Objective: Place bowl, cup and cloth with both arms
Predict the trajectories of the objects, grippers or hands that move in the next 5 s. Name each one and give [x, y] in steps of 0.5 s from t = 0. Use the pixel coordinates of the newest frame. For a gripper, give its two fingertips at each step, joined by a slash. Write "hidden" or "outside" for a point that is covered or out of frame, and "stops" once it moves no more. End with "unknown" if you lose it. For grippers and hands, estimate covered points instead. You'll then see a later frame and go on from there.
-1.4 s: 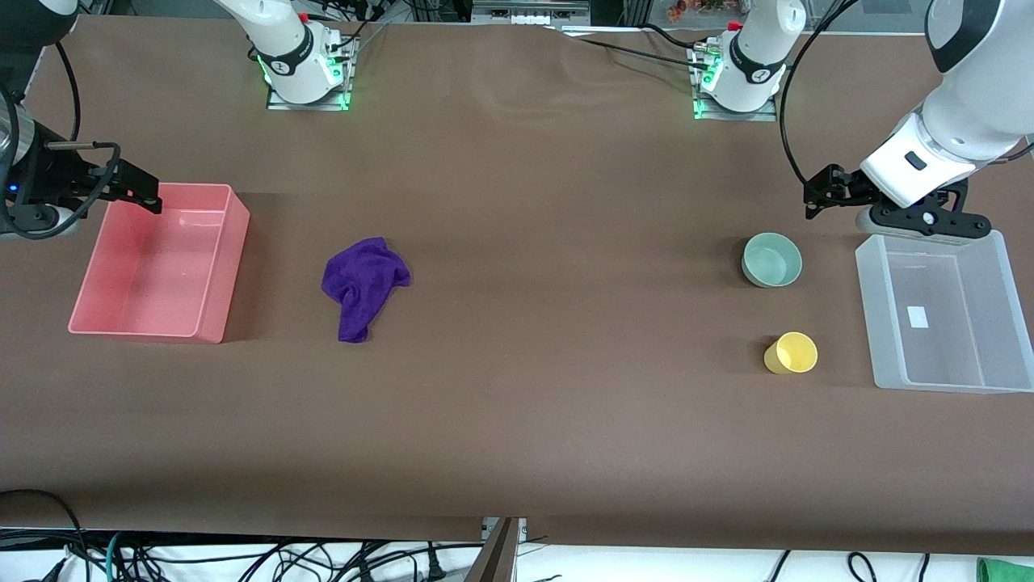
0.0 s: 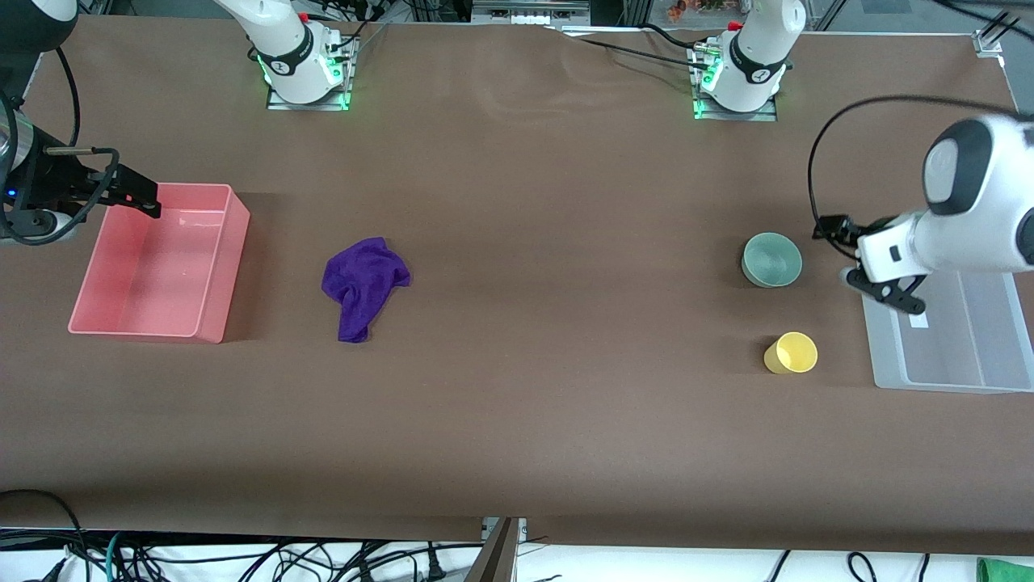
purple cloth: [365, 286] [365, 286] [365, 286] [365, 286] [367, 286] [348, 291] [221, 265] [173, 260] [182, 268] stops
green bowl: [771, 260] [771, 260] [771, 260] [787, 263] [925, 261] [926, 297] [926, 297] hidden hidden hidden [926, 297]
yellow cup: [792, 352] [792, 352] [792, 352] [792, 352] [792, 352] [792, 352] [792, 352] [792, 352] [792, 351] [835, 329] [903, 296]
robot's left gripper: [816, 234]/[859, 256] [780, 262]/[813, 289] [775, 275]/[788, 288] [798, 285]/[799, 286] [943, 292]/[945, 293] [949, 311]/[954, 317] [954, 308]/[986, 340] [837, 329]/[880, 353] [794, 351]/[815, 361] [829, 345]/[831, 345] [956, 294]/[958, 295]
robot's right gripper: [86, 216]/[154, 212] [132, 248]/[195, 243] [269, 292]/[319, 291] [333, 299]/[374, 298] [353, 290]/[375, 289] [338, 291]/[342, 291] [200, 260]/[204, 260] [130, 240]/[135, 240] [107, 255]/[149, 256] [79, 247]/[143, 237] [46, 242]/[117, 233]

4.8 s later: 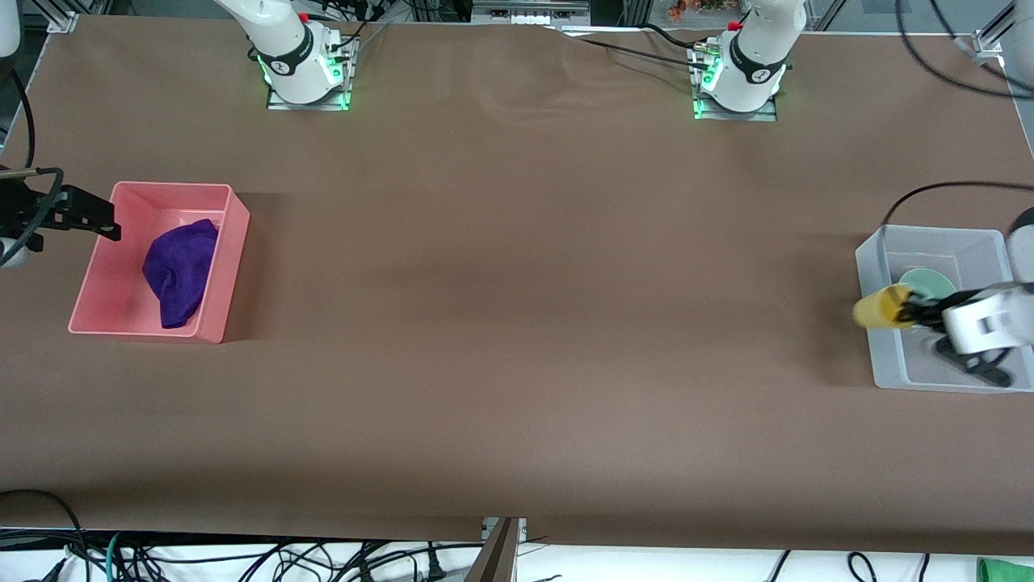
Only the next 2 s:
yellow cup: [882, 307] [928, 284] stops
robot's left gripper: [899, 316]/[901, 317] [952, 286]/[957, 289] [929, 284]/[964, 312] [838, 285]/[886, 309] [805, 244]/[865, 252]
robot's right gripper: [43, 244]/[115, 234] [62, 219]/[130, 216] [70, 216]/[137, 213] stops

